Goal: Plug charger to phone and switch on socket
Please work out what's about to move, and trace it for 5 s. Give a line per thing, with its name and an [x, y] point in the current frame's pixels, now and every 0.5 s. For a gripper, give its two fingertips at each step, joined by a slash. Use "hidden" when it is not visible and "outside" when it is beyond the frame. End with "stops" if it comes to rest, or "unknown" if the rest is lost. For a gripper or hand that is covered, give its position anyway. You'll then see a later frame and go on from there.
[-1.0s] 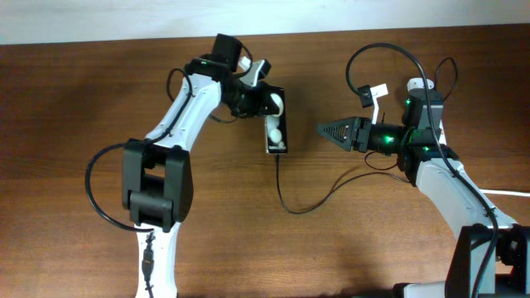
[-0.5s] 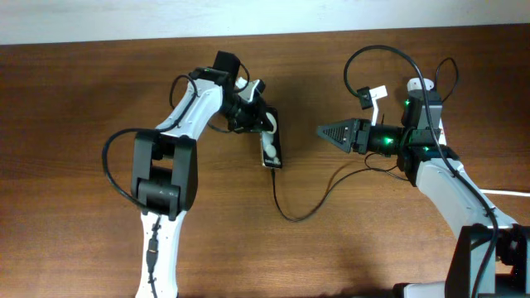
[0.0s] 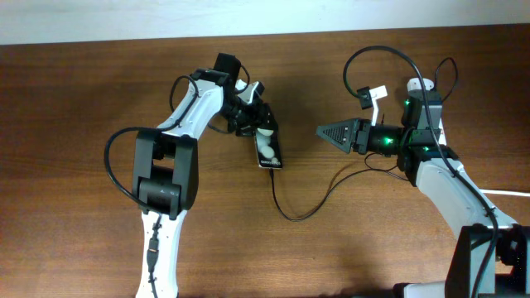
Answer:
robot's left gripper: [264, 133]/[278, 128] [246, 126]/[266, 123] [209, 67]/[246, 61] stops
robot's right gripper: [319, 131]/[325, 129] [319, 133]/[329, 134] [356, 139]/[364, 140] [459, 113]/[459, 113] [465, 103]/[465, 103] [444, 109]/[444, 109] [436, 111]/[436, 111] [434, 110]/[434, 110] [431, 113]/[431, 114] [474, 107]/[474, 108] [358, 109]/[387, 112]

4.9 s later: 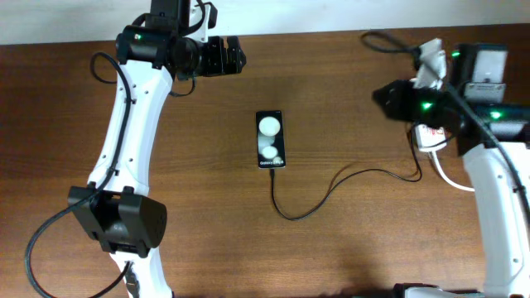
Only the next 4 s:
robot's left gripper: [206, 67]/[244, 61] [206, 67]/[244, 61] [206, 67]/[243, 61] [206, 67]/[243, 61] [206, 67]/[243, 61] [205, 68]/[243, 75] [164, 166]/[206, 176] [157, 185]/[200, 195] [157, 185]/[200, 195]
robot's right gripper: [373, 97]/[380, 99] [395, 169]/[447, 171] [394, 152]/[448, 145] [371, 180]/[415, 176] stops

